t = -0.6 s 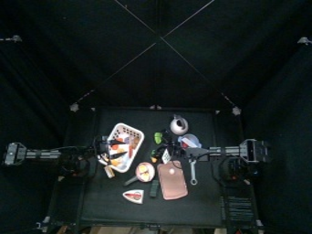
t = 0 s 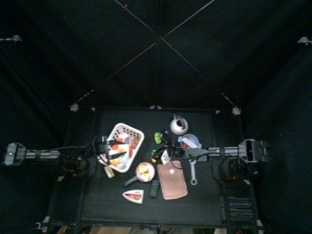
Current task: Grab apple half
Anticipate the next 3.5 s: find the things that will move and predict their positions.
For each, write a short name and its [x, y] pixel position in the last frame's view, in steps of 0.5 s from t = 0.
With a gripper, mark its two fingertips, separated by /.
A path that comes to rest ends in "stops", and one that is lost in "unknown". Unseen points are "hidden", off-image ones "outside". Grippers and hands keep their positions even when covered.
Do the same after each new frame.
robot's right gripper: [151, 157]/[155, 152] [148, 169]/[152, 163] [142, 175]/[147, 168] [139, 175]/[146, 167] stops

